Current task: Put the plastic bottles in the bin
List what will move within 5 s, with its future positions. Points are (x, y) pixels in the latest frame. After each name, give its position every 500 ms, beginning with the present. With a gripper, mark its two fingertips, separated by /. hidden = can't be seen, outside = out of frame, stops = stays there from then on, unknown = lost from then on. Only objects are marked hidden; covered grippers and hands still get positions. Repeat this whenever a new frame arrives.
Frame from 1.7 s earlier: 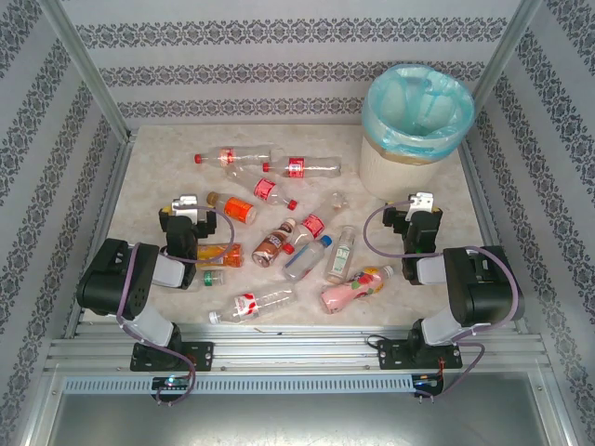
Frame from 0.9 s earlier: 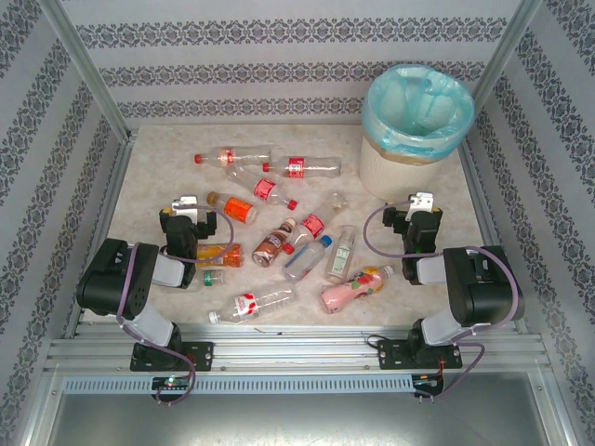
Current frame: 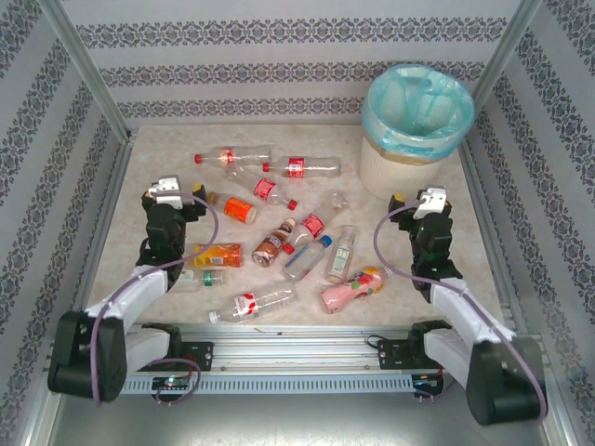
pink fruit drink bottle: (355, 289) (355, 289) (355, 289) (355, 289) (355, 288) (357, 287) (356, 248) (319, 202) (305, 196) (301, 199) (301, 199)
robot's left gripper: (160, 189)/(195, 185) (250, 192)/(280, 207) (318, 262)/(336, 289) (325, 287)/(340, 314) (324, 289)/(338, 314) (329, 292)/(339, 311) (335, 270)/(344, 291) (283, 213)/(298, 232) (268, 212)/(283, 230) (273, 216)/(287, 234) (274, 216)/(287, 235)
robot's right gripper: (400, 194)/(432, 198) (367, 214)/(392, 211) (393, 214)/(422, 218) (403, 223)/(433, 226) (414, 225)/(443, 230) (412, 225)/(441, 230) (407, 208)/(435, 212) (363, 159)/(386, 155) (317, 175)/(336, 169) (314, 161)/(327, 158) (309, 162)/(316, 160)

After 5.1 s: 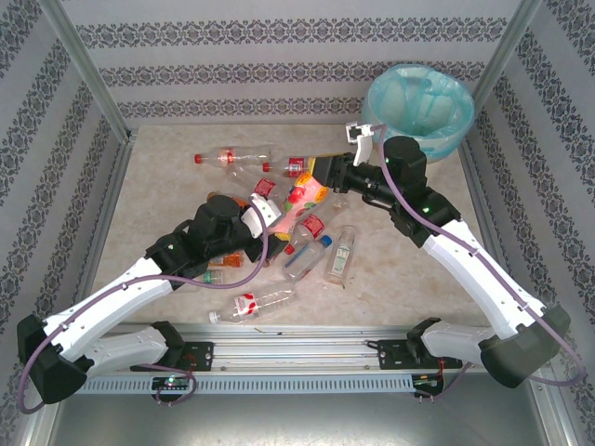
pink fruit drink bottle: (301, 199) (317, 172) (357, 115) (402, 90) (411, 110) (413, 125) (414, 133) hidden hidden hidden hidden
robot's left gripper: (274, 216)/(288, 235) (268, 208)/(289, 237) (257, 176)/(287, 206) (294, 136)/(324, 164) (287, 139)/(316, 166) (269, 139)/(301, 165) (262, 139)/(293, 164) (245, 141)/(277, 165) (257, 210)/(277, 231) (256, 279)/(262, 309) (265, 279)/(270, 308)
robot's right gripper: (309, 162)/(316, 160) (311, 161)/(318, 159) (386, 66)/(400, 65) (407, 45)/(422, 44) (420, 72)/(432, 72) (414, 86)/(424, 86) (415, 68)/(433, 68) (409, 71)/(428, 72) (355, 114)/(376, 108) (363, 149)/(385, 144) (366, 150)/(389, 144)

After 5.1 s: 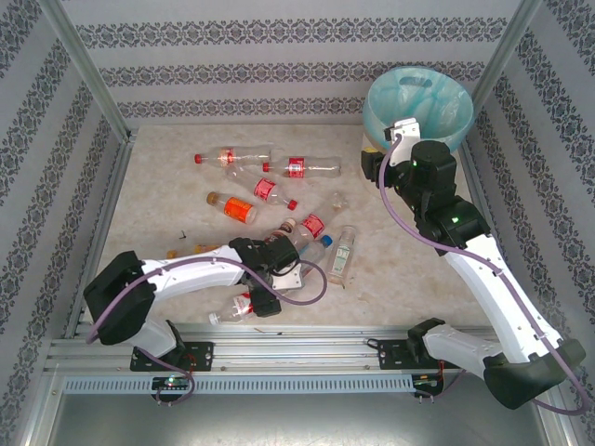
clear bottle with white cap: (253, 303) (249, 297) (243, 205) (237, 150) (234, 142) (232, 140) (272, 121) (324, 98) (371, 83) (404, 104) hidden
robot's left gripper: (266, 280)/(271, 308) (268, 282)/(272, 303) (257, 179)/(267, 187) (227, 127)/(234, 126) (216, 129)/(218, 124) (214, 128)/(214, 122) (219, 130)/(218, 123) (193, 136)/(194, 116) (193, 136)/(221, 136) (236, 152)/(266, 167) (233, 151)/(264, 167)
robot's right gripper: (368, 149)/(391, 144) (367, 151)/(390, 145) (357, 144)/(379, 136) (300, 179)/(316, 157) (275, 188)/(288, 166) (269, 180)/(282, 161) (272, 172)/(278, 163) (288, 149)/(295, 140) (404, 108)/(415, 106) (423, 107)/(434, 107) (404, 119)/(413, 119)

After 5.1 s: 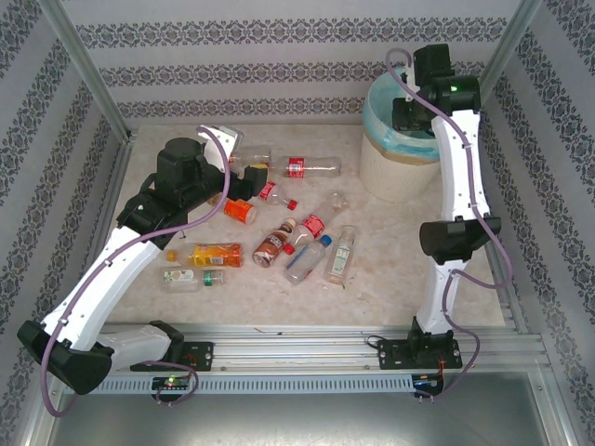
clear cola bottle with red label: (316, 221) (316, 221) (316, 221) (316, 221) (316, 221) (316, 221) (316, 220) (319, 205) (299, 154) (283, 120) (272, 107)
robot's left gripper: (233, 152)/(264, 168) (234, 157)/(264, 173) (232, 156)/(263, 172) (232, 158)/(263, 175) (257, 200)/(279, 217) (307, 197)/(327, 212) (319, 203)/(335, 215) (327, 191)/(339, 200) (309, 125)/(322, 130) (269, 91)/(273, 86) (234, 69)/(231, 70)
robot's right gripper: (402, 122)/(411, 122) (402, 132)/(410, 132) (392, 123)/(411, 126) (401, 83)/(426, 86) (353, 158)/(376, 151) (370, 147)/(399, 137) (373, 154)/(403, 142) (372, 150)/(401, 139) (370, 139)/(399, 128) (309, 169)/(332, 148) (305, 170)/(327, 148)

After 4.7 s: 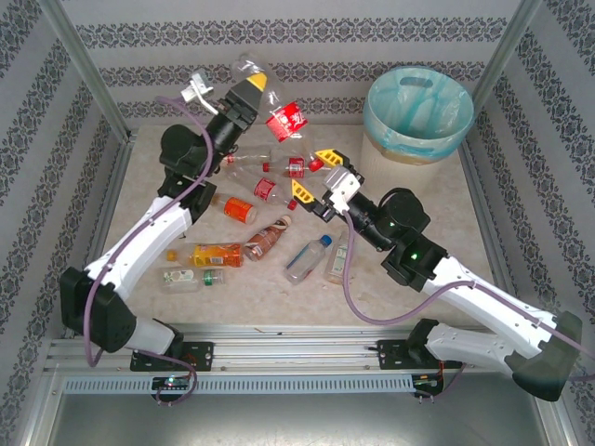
clear cola bottle with red label: (278, 111) (269, 105) (265, 103) (264, 101) (296, 71) (366, 61) (429, 92) (420, 113) hidden hidden hidden
robot's left gripper: (260, 81)/(262, 77) (235, 70)/(231, 71) (248, 70)/(243, 69) (243, 67)/(236, 66) (240, 67)/(232, 66) (194, 100)/(204, 88) (256, 142)/(282, 149) (273, 158)/(299, 178) (273, 160)/(298, 180) (273, 160)/(299, 180) (263, 162)/(289, 183)
robot's right gripper: (294, 180)/(315, 155) (304, 172)/(323, 151) (296, 178)/(313, 156) (295, 164)/(313, 144) (298, 156)/(309, 144) (415, 80)/(429, 77) (426, 110)/(437, 113) (422, 125)/(432, 127) (412, 128)/(426, 131) (411, 118)/(425, 121) (405, 95)/(420, 99)

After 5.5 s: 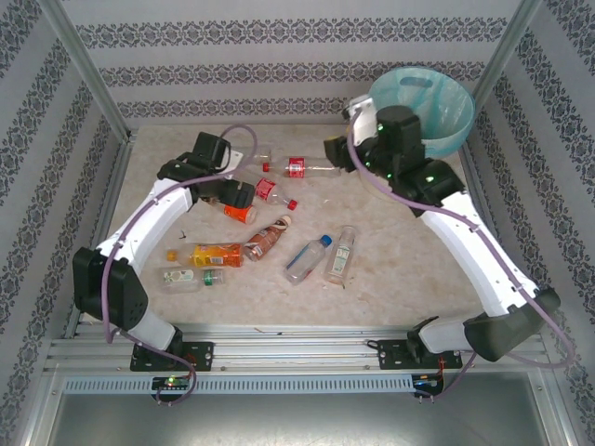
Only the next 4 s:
clear cola bottle with red label: (261, 187) (261, 187) (261, 187) (262, 187) (262, 185) (261, 175) (260, 150) (258, 153) (260, 157)
clear cola bottle with red label: (302, 167) (302, 167) (302, 167) (302, 167) (302, 164) (301, 158) stops
small bottle with orange label: (233, 207) (233, 207) (233, 207) (233, 208) (230, 213) (220, 221) (214, 226) (211, 229) (209, 234)
robot's left gripper: (220, 186)/(247, 196) (217, 157)/(241, 158) (243, 153)/(255, 172) (245, 171)/(251, 191) (245, 185)/(249, 199) (242, 178)/(244, 191) (241, 155)/(248, 170) (247, 162)/(254, 176) (251, 163)/(258, 179)
robot's right gripper: (329, 140)/(348, 132) (301, 160)/(317, 147) (299, 168)/(314, 154) (298, 175)/(312, 161) (296, 177)/(310, 163) (295, 170)/(309, 156) (294, 144)/(310, 134) (289, 130)/(304, 128) (284, 129)/(299, 129)

